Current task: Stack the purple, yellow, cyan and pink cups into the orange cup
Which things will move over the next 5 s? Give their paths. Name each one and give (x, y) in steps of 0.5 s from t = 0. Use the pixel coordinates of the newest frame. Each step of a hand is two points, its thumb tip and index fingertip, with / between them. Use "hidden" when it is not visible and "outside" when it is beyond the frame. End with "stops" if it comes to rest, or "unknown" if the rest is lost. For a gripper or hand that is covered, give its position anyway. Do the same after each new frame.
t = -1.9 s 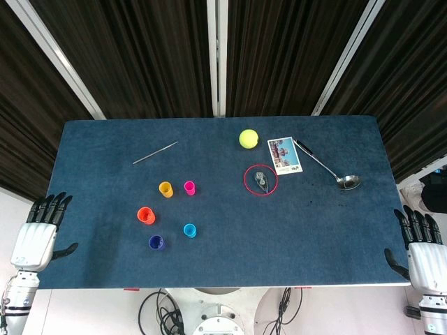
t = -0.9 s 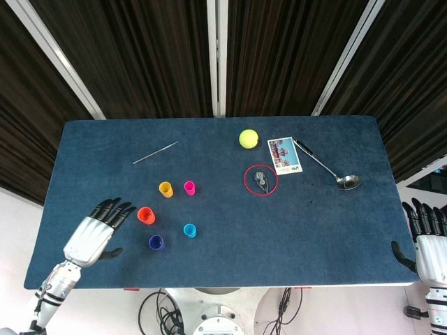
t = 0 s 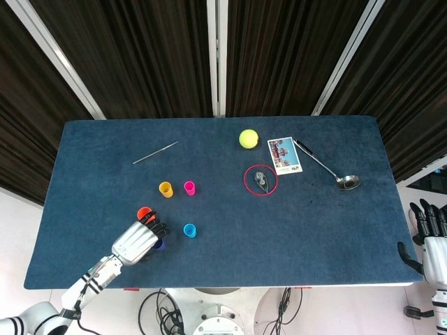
purple cup: (157, 243) (157, 243) (157, 243) (156, 239) (148, 221) (142, 214) stops
left robot hand: (149, 257)/(169, 232) (153, 253)/(169, 235) (154, 251)/(168, 237) (153, 248)/(165, 233) (148, 230)/(156, 214) (143, 223)/(150, 206) (142, 222)/(149, 206) (147, 211)/(154, 190) (160, 195)/(167, 173) (165, 197)/(174, 175) (166, 197)/(172, 180)

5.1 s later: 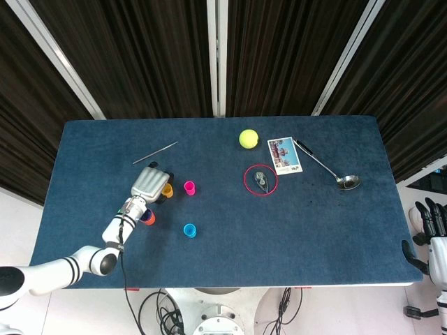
yellow cup: (166, 189) (162, 184) (146, 199) (140, 210) (145, 214) hidden (145, 214) (145, 214) (145, 214) (145, 214) hidden
cyan cup: (190, 230) (190, 230) (190, 230) (190, 230) (190, 230) (190, 230) (190, 230) (190, 230) (190, 230) (184, 225) (154, 208)
left robot hand: (166, 197)/(172, 181) (163, 192)/(167, 176) (147, 208)/(151, 190) (140, 219)/(145, 201) (144, 219)/(152, 197) (164, 238)/(177, 216) (178, 241)/(194, 220) (185, 240)/(200, 223) (188, 238)/(201, 223) (182, 234)/(194, 217) (154, 219)/(161, 200)

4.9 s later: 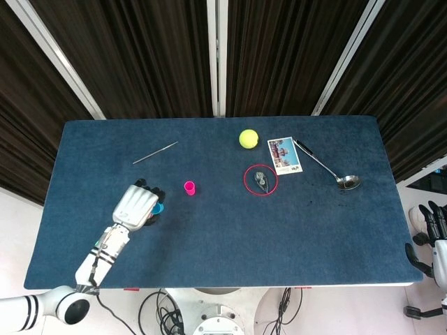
cyan cup: (156, 207) (144, 213) (145, 214) hidden hidden hidden hidden hidden (145, 214) stops
pink cup: (190, 188) (190, 188) (190, 188) (190, 188) (190, 188) (190, 188) (190, 187) (191, 185) (165, 194) (134, 209) (141, 212)
left robot hand: (156, 218)/(163, 199) (145, 221)/(150, 204) (150, 221)/(160, 196) (172, 207)/(186, 177) (186, 200)/(200, 172) (188, 197)/(197, 178) (190, 194)/(197, 178) (192, 192)/(197, 176) (166, 201)/(170, 185) (135, 217)/(138, 199) (141, 219)/(146, 201)
right robot hand: (408, 244)/(420, 205) (403, 242)/(413, 204) (403, 243)/(413, 204) (401, 243)/(411, 204) (408, 244)/(420, 204) (409, 243)/(422, 204) (409, 243)/(422, 204) (409, 242)/(422, 203) (409, 239)/(421, 201) (401, 238)/(411, 199) (400, 239)/(409, 200)

